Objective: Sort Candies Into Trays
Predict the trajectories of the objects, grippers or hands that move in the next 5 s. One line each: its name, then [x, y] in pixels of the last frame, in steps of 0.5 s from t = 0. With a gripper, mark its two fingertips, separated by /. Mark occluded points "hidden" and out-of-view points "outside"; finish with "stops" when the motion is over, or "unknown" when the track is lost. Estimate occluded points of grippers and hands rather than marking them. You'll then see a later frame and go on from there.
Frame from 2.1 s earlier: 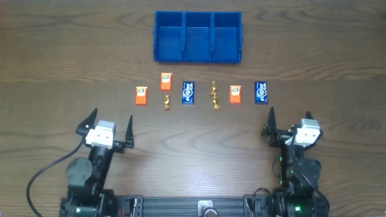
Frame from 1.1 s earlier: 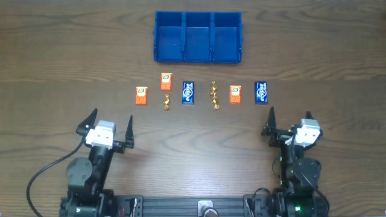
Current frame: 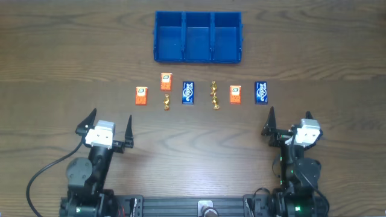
robot's left gripper: [97, 109]/[130, 115] [96, 110]/[128, 115] [89, 84]/[123, 84] [123, 92]/[150, 91] [129, 94]/[155, 95] [131, 95]/[151, 96] [137, 95]/[145, 95] [144, 58]/[154, 59] [164, 23]/[173, 23] [163, 32]/[172, 32] [161, 31]/[174, 32]

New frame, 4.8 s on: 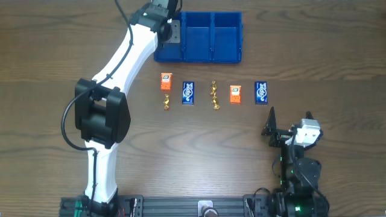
robot's left gripper: [163, 32]/[172, 32] [154, 30]/[181, 30] [151, 46]/[181, 46] [156, 77]/[180, 77] [156, 81]/[178, 81] [163, 82]/[172, 82] [163, 67]/[172, 67] [165, 21]/[174, 20] [164, 37]/[173, 36] stops

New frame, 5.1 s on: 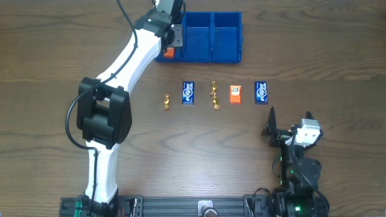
orange Tic Tac box: [235, 95] [235, 95] [235, 95] hidden hidden hidden hidden hidden hidden hidden [168, 38]
robot's left gripper: [165, 35]/[174, 35] [163, 34]/[176, 34] [154, 21]/[182, 21] [227, 59]/[256, 62] [229, 90]/[254, 90] [225, 90]/[247, 90] [228, 92]/[244, 91] [232, 91]/[241, 91] [230, 69]/[240, 69] [165, 10]/[176, 7] [167, 33]/[176, 33]

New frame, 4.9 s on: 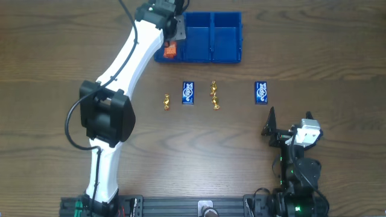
orange Tic Tac box: [169, 37] [166, 39] [169, 49] stops
robot's left gripper: [165, 31]/[176, 30] [163, 33]/[173, 33] [159, 30]/[180, 31] [143, 2]/[176, 1] [68, 54]/[109, 51] [73, 102]/[108, 99] [86, 112]/[118, 111] stops
robot's right gripper: [273, 108]/[306, 111] [273, 108]/[306, 111] [273, 108]/[306, 111] [273, 108]/[306, 111] [274, 108]/[306, 111] [274, 108]/[306, 111] [274, 108]/[306, 111] [274, 108]/[306, 111] [274, 106]/[307, 110] [270, 73]/[305, 75] [249, 88]/[275, 89]

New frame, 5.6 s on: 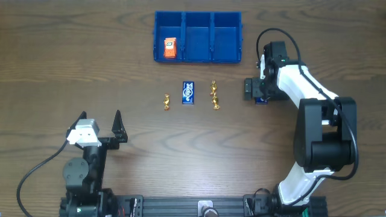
blue Eclipse mint pack: [261, 93] hidden hidden hidden hidden hidden hidden [200, 48] [200, 48] hidden hidden
robot's right gripper: [248, 93]/[273, 94] [257, 92]/[265, 93] [243, 58]/[252, 58] [195, 23]/[205, 22] [191, 34]/[200, 34] [187, 30]/[210, 30] [182, 52]/[210, 50] [174, 88]/[201, 87] [179, 93]/[200, 93] [185, 92]/[193, 92] [178, 52]/[188, 51]

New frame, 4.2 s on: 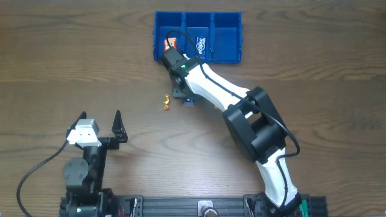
blue Eclipse mint pack: [188, 93] hidden hidden hidden [201, 44] stops
robot's right gripper: [184, 92]/[196, 93] [185, 92]/[193, 92] [181, 9]/[193, 9] [195, 22]/[205, 22] [195, 31]/[204, 31] [185, 31]/[213, 30] [173, 53]/[204, 49] [149, 95]/[177, 91] [154, 103]/[176, 101] [162, 103]/[168, 102] [171, 97]/[174, 97]

